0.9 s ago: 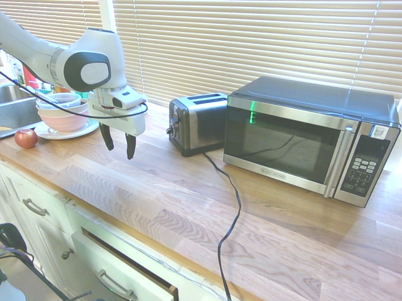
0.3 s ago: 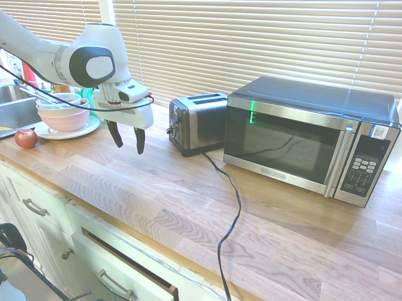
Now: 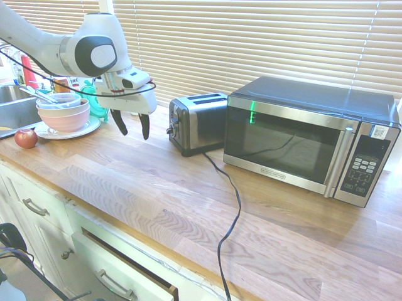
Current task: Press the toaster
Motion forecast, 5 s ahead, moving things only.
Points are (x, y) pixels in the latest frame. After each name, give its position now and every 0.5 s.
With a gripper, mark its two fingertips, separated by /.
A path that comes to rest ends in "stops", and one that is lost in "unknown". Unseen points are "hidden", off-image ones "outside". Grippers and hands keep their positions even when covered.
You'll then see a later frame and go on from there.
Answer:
toaster lever: (174, 120) (174, 120) (174, 120) (175, 120) (175, 120) (175, 120) (175, 120) (175, 120) (175, 122) (175, 126) (176, 133)
gripper: (145, 137)/(126, 132) (162, 116)/(143, 113) (180, 107)/(161, 103) (174, 108)/(155, 105) (171, 106)/(151, 104) (172, 108)/(153, 106) (174, 110)/(163, 109) (174, 111)/(170, 111) (176, 114)/(176, 114) (177, 122)/(177, 122) (178, 128)/(178, 128)

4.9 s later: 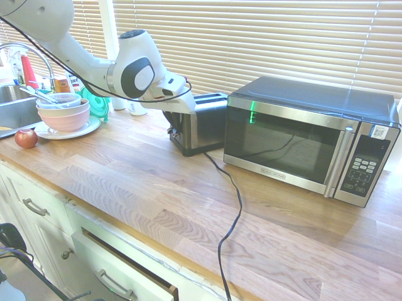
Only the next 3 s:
gripper: (178, 127)/(178, 127) (179, 132)/(179, 132) (179, 132)/(179, 132) (170, 122)/(170, 122) (138, 107)/(138, 107) (130, 125)/(130, 125) (131, 138)/(131, 138)

